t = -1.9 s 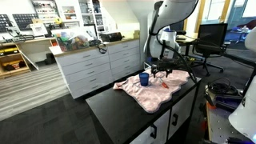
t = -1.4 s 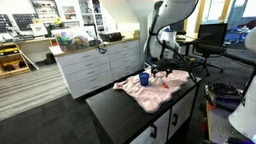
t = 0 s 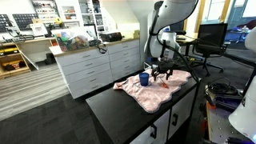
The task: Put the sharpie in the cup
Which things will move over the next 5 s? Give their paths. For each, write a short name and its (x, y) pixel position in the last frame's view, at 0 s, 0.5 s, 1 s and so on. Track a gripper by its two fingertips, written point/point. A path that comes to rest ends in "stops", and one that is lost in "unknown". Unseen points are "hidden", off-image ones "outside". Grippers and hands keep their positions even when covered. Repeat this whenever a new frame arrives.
sharpie marker with red cap: (164, 83) (164, 83) (164, 83) (164, 83) (164, 82) (163, 80) (160, 75) (158, 70) (153, 67) (148, 64) (144, 62)
gripper: (167, 79)/(156, 80) (167, 79)/(156, 80) (167, 80)/(158, 82) (164, 80)/(160, 81) (162, 80)/(161, 80) (162, 78)/(160, 78) (160, 73)/(158, 73) (158, 67)/(156, 67) (154, 60)/(152, 61) (152, 56)/(150, 56) (145, 57)/(143, 57)

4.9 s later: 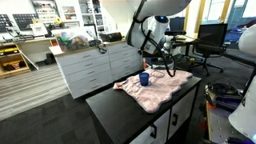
sharpie marker with red cap: (144, 62) (139, 63) (138, 63) (141, 66) (141, 66) (141, 66) (143, 69) (146, 75) stops
gripper: (146, 56)/(144, 56) (140, 59)/(138, 59) (138, 58)/(136, 58) (141, 61)/(139, 61) (141, 62)/(139, 62) (141, 61)/(139, 61) (142, 60)/(138, 60) (144, 57)/(136, 57) (148, 58)/(138, 59) (152, 61)/(142, 62) (154, 62)/(144, 63)

